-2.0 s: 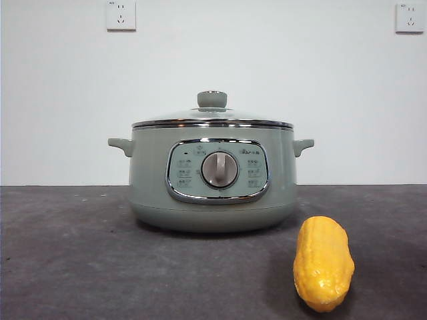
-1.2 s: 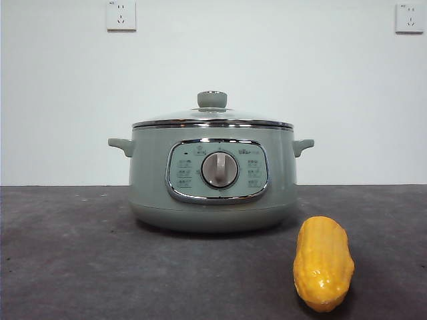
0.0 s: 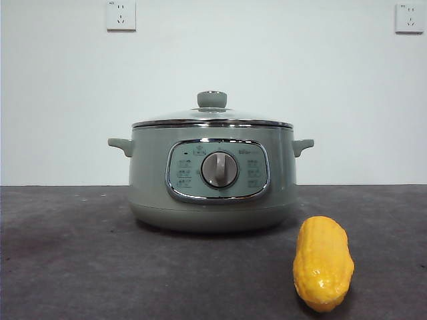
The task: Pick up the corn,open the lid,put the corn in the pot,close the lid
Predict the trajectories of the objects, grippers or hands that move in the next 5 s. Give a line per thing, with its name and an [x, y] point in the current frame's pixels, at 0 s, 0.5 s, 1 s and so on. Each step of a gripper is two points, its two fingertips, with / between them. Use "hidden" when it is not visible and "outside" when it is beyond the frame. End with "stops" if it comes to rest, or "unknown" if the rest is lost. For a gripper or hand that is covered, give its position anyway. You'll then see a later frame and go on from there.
yellow corn cob: [324, 264] [324, 264] [324, 264] [324, 264] [330, 266] [374, 194] [398, 61] [401, 45] [401, 45] [401, 45] [351, 8]
glass pot lid with green knob: [212, 116] [212, 116] [212, 116] [212, 116] [212, 116] [212, 116] [212, 116] [212, 116] [212, 116] [212, 116] [173, 52]
left gripper: outside [15, 38]/[20, 32] [29, 55]/[34, 49] [33, 54]/[38, 48] [35, 52]/[40, 46] [87, 50]/[93, 44] [149, 83]/[191, 66] [188, 92]/[234, 75] [191, 109]/[234, 101] [198, 107]/[227, 104] [159, 35]/[188, 33]
right gripper: outside [342, 53]/[348, 54] [276, 159]/[381, 191] [266, 229]/[369, 247] [289, 253]/[353, 253] [334, 193]/[386, 190] [370, 66]/[403, 60] [377, 50]/[407, 44] [377, 50]/[407, 44] [376, 51]/[406, 44] [320, 9]/[351, 5]

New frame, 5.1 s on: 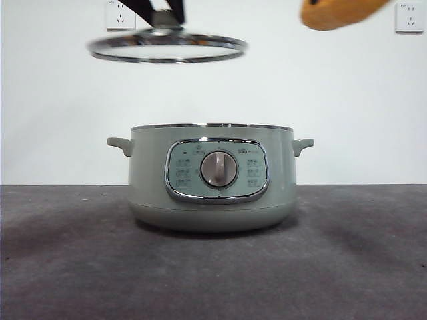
yellow corn cob: [345, 3] [209, 73] hidden hidden hidden hidden hidden hidden hidden hidden hidden
glass pot lid with green knob: [167, 43] [75, 28] [38, 31] [45, 28] [73, 26] [153, 44] [203, 100] [208, 112] [212, 115] stops
left gripper: [154, 26]/[183, 23] [64, 11]/[93, 11] [25, 13]/[57, 15] [32, 11]/[64, 11] [58, 4]/[90, 5] [137, 22]/[169, 21] [188, 82]/[220, 81] [195, 100]/[224, 100] [199, 106]/[228, 104] [190, 93]/[232, 81] outside
right gripper: [313, 4]/[344, 0] [192, 75]/[222, 74] [184, 155]/[214, 155] [187, 167]/[219, 167] [215, 49]/[245, 53] outside outside outside outside outside outside

